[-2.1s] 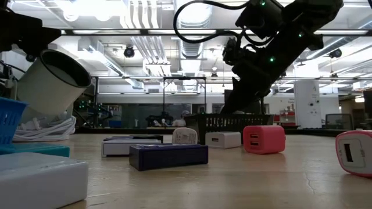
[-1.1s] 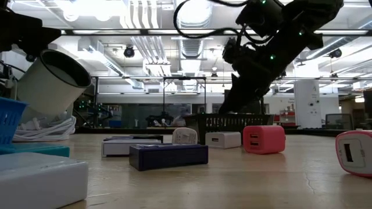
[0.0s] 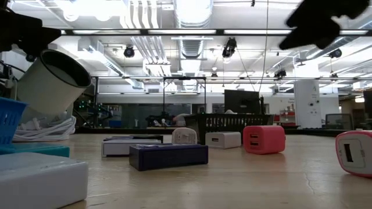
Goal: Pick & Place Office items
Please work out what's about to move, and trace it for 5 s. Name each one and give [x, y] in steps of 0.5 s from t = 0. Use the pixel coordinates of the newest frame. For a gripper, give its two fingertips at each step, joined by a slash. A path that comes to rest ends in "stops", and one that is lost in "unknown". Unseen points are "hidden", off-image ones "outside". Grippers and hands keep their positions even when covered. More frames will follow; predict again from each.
green charger: hidden hidden hidden hidden hidden hidden hidden hidden hidden [288, 57] [258, 74]
robot's right gripper: [286, 25]/[279, 47] outside outside outside outside outside outside outside [367, 78]/[359, 82] [284, 60]/[285, 62] [244, 75]/[246, 78]

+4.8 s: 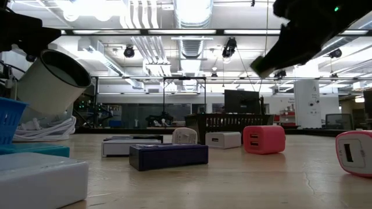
green charger: [262, 67] [252, 86] [242, 105] hidden hidden hidden hidden hidden hidden hidden hidden
robot's right gripper: [257, 69]/[259, 71] [237, 90]/[239, 92] [236, 112]/[238, 111] [235, 115]/[238, 113] [233, 113]/[237, 111] [233, 96]/[234, 95] [278, 46]/[264, 61] [339, 16]/[309, 51] [359, 80]/[328, 106] [355, 89]/[333, 107] outside/[365, 126]

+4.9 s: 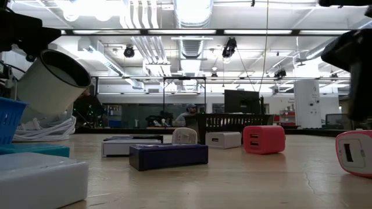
pink and white USB charger: [360, 153] [360, 153] [360, 153] [360, 153] [358, 150] [348, 136] [337, 121] [266, 84] [222, 95] [213, 103] [212, 110]
robot's right gripper: outside/[356, 118] outside/[359, 120] outside/[335, 126] outside/[350, 149] outside/[350, 158] outside/[359, 161] [351, 134]/[322, 130] [266, 89]/[258, 88] [220, 99]/[219, 96] [210, 105]/[209, 105] [210, 115]/[209, 116]

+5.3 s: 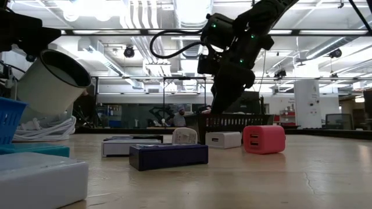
robot's right gripper: [211, 122]/[210, 122] [211, 124]/[210, 124] [212, 124]/[211, 124] [210, 120]/[209, 121] [214, 88]/[212, 91] [237, 49]/[225, 60] [273, 84]/[251, 89] [269, 106]/[246, 108] [270, 114]/[248, 115] [273, 126]/[249, 126] [274, 146]/[249, 144]

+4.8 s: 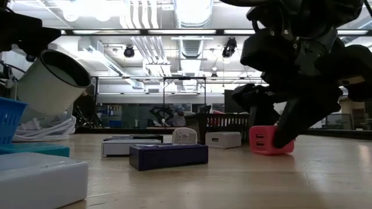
pink dual-port USB charger: [271, 140] [271, 140] [271, 140] [261, 106] [246, 82] [240, 89] [241, 102] [241, 114] [240, 117] stops
robot's right gripper: [274, 146]/[250, 144] [274, 146]/[250, 144] [271, 145]/[253, 145] [256, 111]/[241, 113] [239, 72]/[233, 75] [232, 93]/[230, 97] [233, 119]/[232, 122] [233, 119]/[232, 121] [230, 117]/[231, 121] [228, 112]/[228, 116] [225, 73]/[222, 80]

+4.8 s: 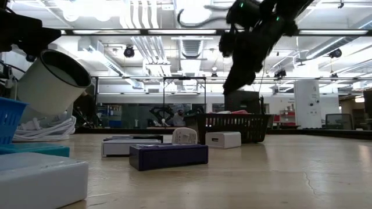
robot's right gripper: [223, 90]/[223, 95] [235, 65]/[223, 69] [229, 97]/[210, 93] [220, 115]/[201, 110] [231, 132]/[214, 128] [227, 132]/[210, 128] [218, 126]/[202, 122] [220, 127]/[203, 123] [227, 130]/[202, 124] [232, 137]/[207, 130] [226, 139]/[204, 132]

